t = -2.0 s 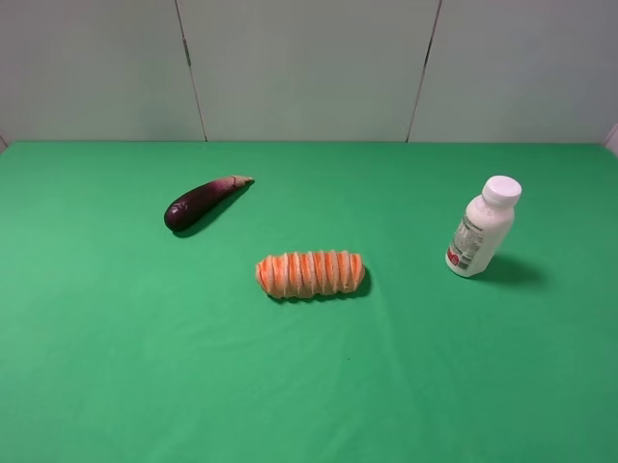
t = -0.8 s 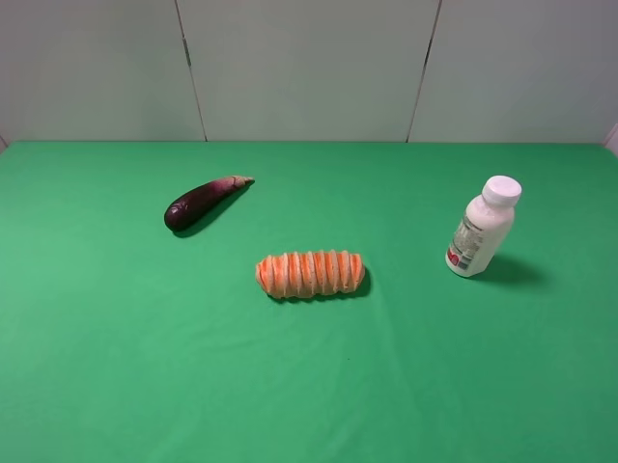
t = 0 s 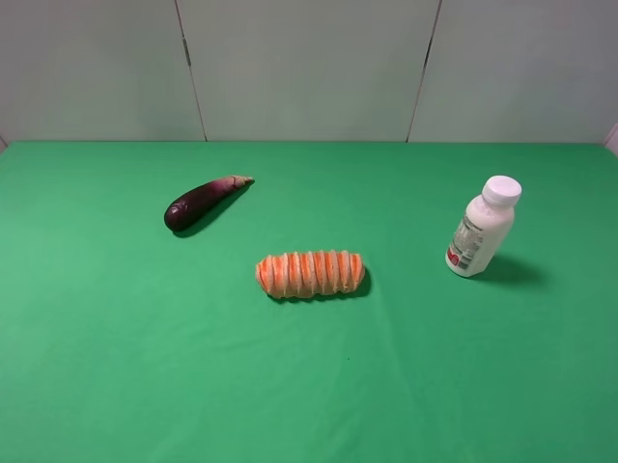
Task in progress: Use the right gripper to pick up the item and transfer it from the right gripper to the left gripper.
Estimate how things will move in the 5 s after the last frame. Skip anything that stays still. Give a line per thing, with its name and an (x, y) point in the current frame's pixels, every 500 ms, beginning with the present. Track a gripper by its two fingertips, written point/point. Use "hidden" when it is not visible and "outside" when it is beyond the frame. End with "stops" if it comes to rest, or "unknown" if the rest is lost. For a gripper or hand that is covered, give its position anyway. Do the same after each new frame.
white plastic bottle: (483, 228) (483, 228) (483, 228) (483, 228) (483, 228) (483, 228) (483, 228) (482, 228) (482, 228) (482, 228) (491, 202)
right gripper: outside (542, 146)/(616, 147) (509, 166)/(586, 164) (476, 185)/(556, 180) (461, 202)/(539, 196) (455, 215)/(531, 210) (455, 225)/(524, 220) (460, 231)/(516, 228) (463, 235)/(511, 232) (463, 235)/(511, 232) (470, 208)/(521, 207)

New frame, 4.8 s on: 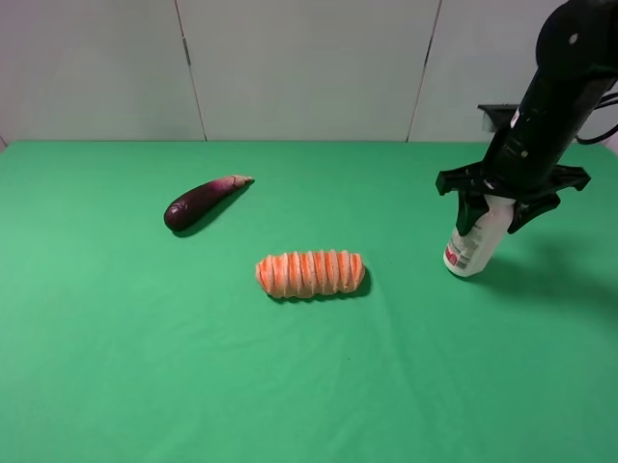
white plastic bottle: (482, 226) (499, 157) (424, 133) (368, 119) (353, 107) (351, 104) stops
right gripper: (462, 234)/(511, 231) (476, 159)/(529, 162) (407, 130)/(450, 148) (357, 111)/(388, 141) (344, 98)/(371, 132) (342, 95)/(368, 130) stops

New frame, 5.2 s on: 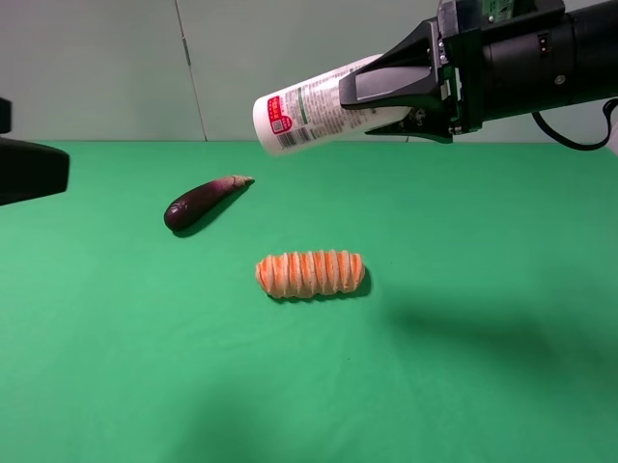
left gripper: (68, 172)/(10, 116) (146, 146)/(106, 48) (234, 144)/(209, 28) (299, 156)/(277, 50) (334, 165)/(313, 66) (345, 166)/(321, 68) (356, 169)/(330, 71) (355, 158)/(332, 74) (353, 146)/(334, 76) (353, 147)/(333, 77) (351, 153)/(332, 82)

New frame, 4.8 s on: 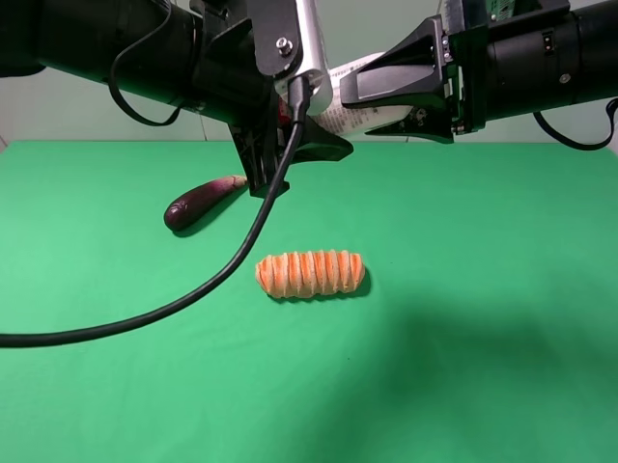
white plastic bottle: (350, 101) (354, 112) (355, 113) (358, 111) stops
right gripper: (341, 91)/(365, 130) (336, 71)/(375, 131) (334, 63)/(377, 132) (393, 13)/(428, 69) outside outside outside outside outside outside outside
left gripper: (351, 150)/(332, 79) (351, 159)/(332, 88) (351, 161)/(332, 90) stops

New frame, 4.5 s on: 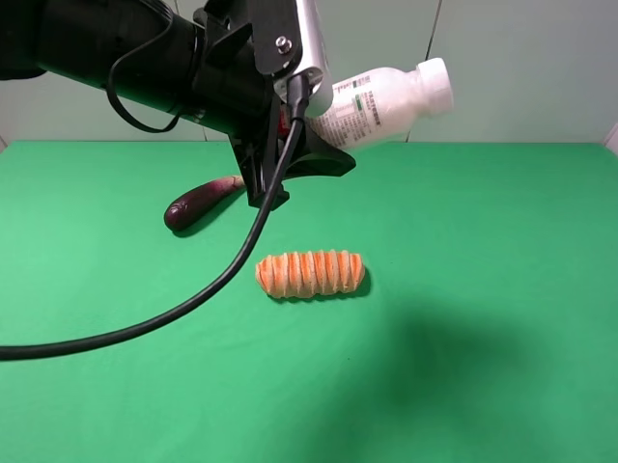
white plastic bottle: (359, 109) (359, 109) (359, 109) (321, 113) (248, 120) (175, 127) (108, 170) (71, 202) (76, 204) (90, 213) (103, 222)
left gripper: (354, 165)/(334, 92) (354, 165)/(334, 92) (354, 165)/(334, 92) (322, 163)/(300, 95) (261, 159)/(234, 102) (199, 155)/(168, 109) (140, 188)/(113, 150) (106, 213)/(85, 181) (108, 217)/(89, 188) (118, 226)/(99, 201) (128, 238)/(109, 216)

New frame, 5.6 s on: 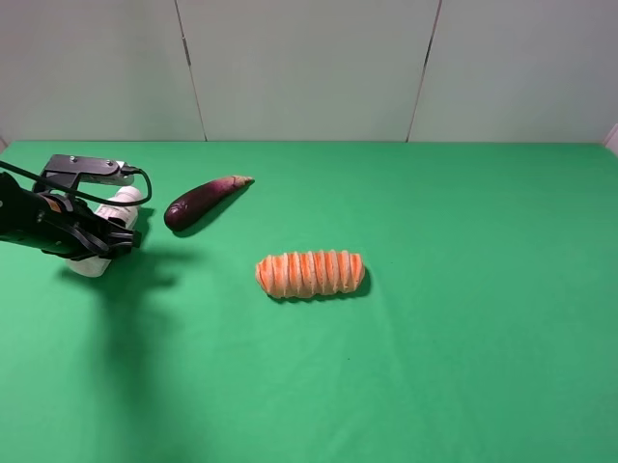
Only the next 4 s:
left gripper: (130, 248)/(114, 224) (127, 241)/(126, 212) (94, 203)/(108, 182) (48, 172)/(75, 151) outside outside outside outside outside

